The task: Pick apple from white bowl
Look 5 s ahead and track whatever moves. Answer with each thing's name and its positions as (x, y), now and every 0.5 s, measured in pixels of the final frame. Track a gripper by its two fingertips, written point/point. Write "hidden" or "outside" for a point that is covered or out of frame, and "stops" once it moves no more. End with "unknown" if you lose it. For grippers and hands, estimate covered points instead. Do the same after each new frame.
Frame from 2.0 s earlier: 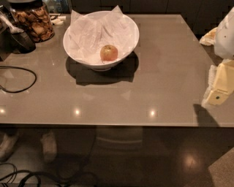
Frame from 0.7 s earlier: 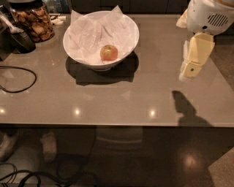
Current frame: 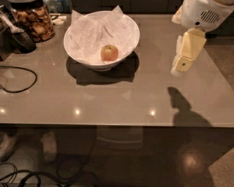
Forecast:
robot gripper: (176, 74)/(180, 53) (163, 59)/(166, 39) (153, 49)/(155, 29) (145, 42)/(147, 24) (139, 37)/(141, 20) (137, 36)/(139, 20) (132, 38)/(134, 22) (127, 41)/(129, 26) (123, 44)/(124, 28) (120, 46)/(121, 31) (118, 48)/(118, 33)

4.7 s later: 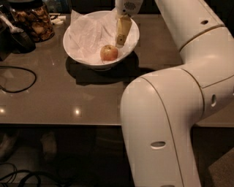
robot gripper: (119, 46)/(120, 31) (117, 48)/(118, 33) (116, 50)/(116, 35) (114, 52)/(115, 37) (114, 55)/(114, 40) (113, 56)/(113, 41) (112, 56)/(112, 41) (111, 57)/(112, 42) (111, 58)/(112, 44) (111, 60)/(112, 45) (112, 60)/(112, 47)

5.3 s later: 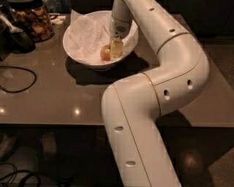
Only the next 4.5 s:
red-yellow apple: (109, 53) (109, 53) (109, 52) (110, 49) (111, 46) (110, 43) (106, 37) (103, 32) (100, 26) (99, 23)
robot gripper: (113, 60)/(113, 49) (113, 59)/(114, 50) (113, 59)/(113, 50) (113, 56)/(114, 47) (114, 53)/(115, 44) (113, 50)/(114, 41) (110, 45)/(110, 36) (107, 40)/(107, 31) (105, 35)/(105, 26) (104, 32)/(105, 23)

